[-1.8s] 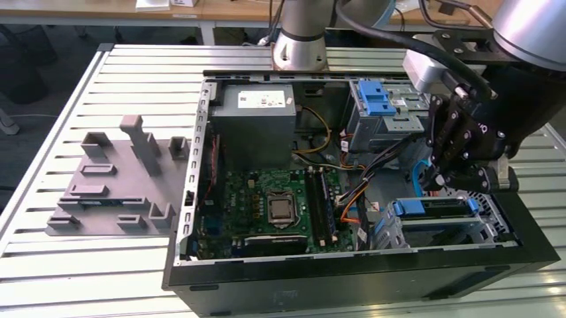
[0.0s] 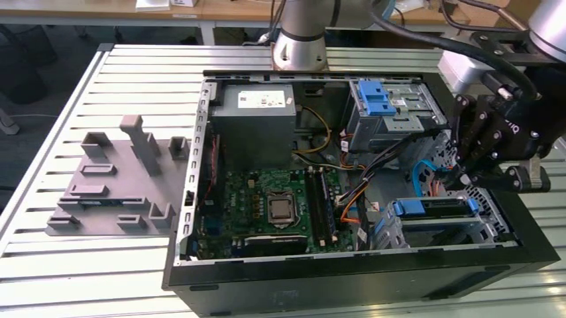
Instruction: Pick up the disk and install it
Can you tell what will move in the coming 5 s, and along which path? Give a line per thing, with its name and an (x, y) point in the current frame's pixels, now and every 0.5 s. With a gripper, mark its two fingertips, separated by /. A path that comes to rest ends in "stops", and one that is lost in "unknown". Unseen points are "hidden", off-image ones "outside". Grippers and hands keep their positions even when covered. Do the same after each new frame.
gripper: (452, 185)/(452, 185) (463, 184)/(463, 185) (468, 182)/(468, 183) (471, 178)/(471, 179) (473, 175)/(474, 176) (476, 175)/(476, 176) (473, 173)/(476, 178) (469, 167)/(473, 177) (465, 161)/(469, 170) stops

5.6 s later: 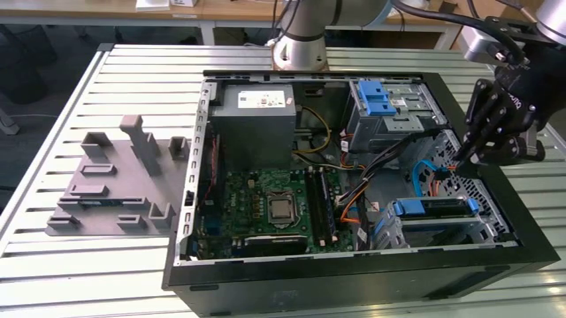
gripper: (463, 159)/(466, 168) (463, 161)/(466, 170) (462, 163)/(465, 171) (463, 165)/(464, 169) (460, 165)/(462, 169) (460, 166)/(461, 170) (459, 170)/(460, 174) (461, 176)/(463, 180) (461, 177)/(464, 181) (463, 179)/(465, 183) (460, 181)/(462, 185)

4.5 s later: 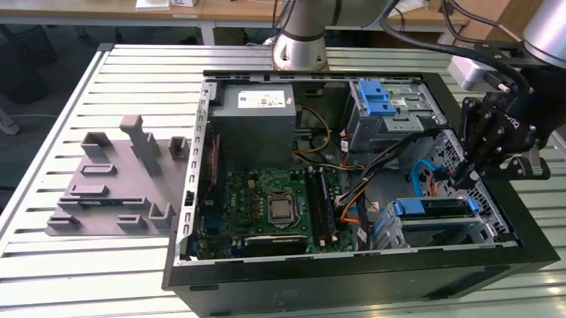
gripper: (463, 179)/(465, 183) (460, 181)/(462, 185) (459, 185)/(462, 189) (457, 188)/(460, 192) (455, 190)/(457, 194) (454, 191)/(456, 195) stops

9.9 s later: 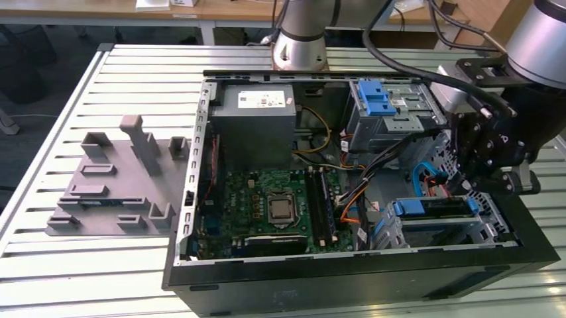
gripper: (458, 191)/(458, 191) (460, 189)/(460, 189) (461, 187)/(461, 187) (463, 184)/(463, 184) (454, 184)/(454, 184) (451, 181)/(452, 181) (449, 177)/(449, 178) (446, 174)/(447, 174) (442, 167)/(445, 172) (439, 167)/(444, 176) (437, 169)/(442, 179)

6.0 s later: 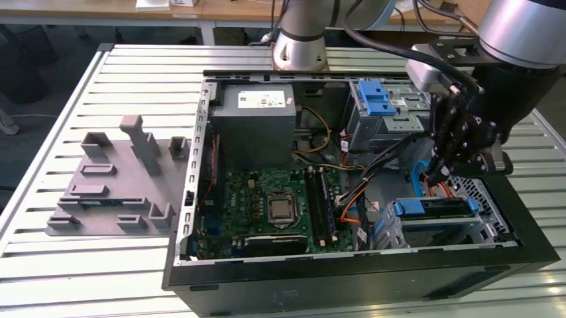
gripper: (436, 174)/(438, 178) (434, 173)/(436, 177) (435, 178)/(437, 182) (435, 180)/(438, 184) (436, 183)/(438, 187) (436, 187)/(438, 191) (436, 191)/(438, 195) (436, 193)/(439, 197) stops

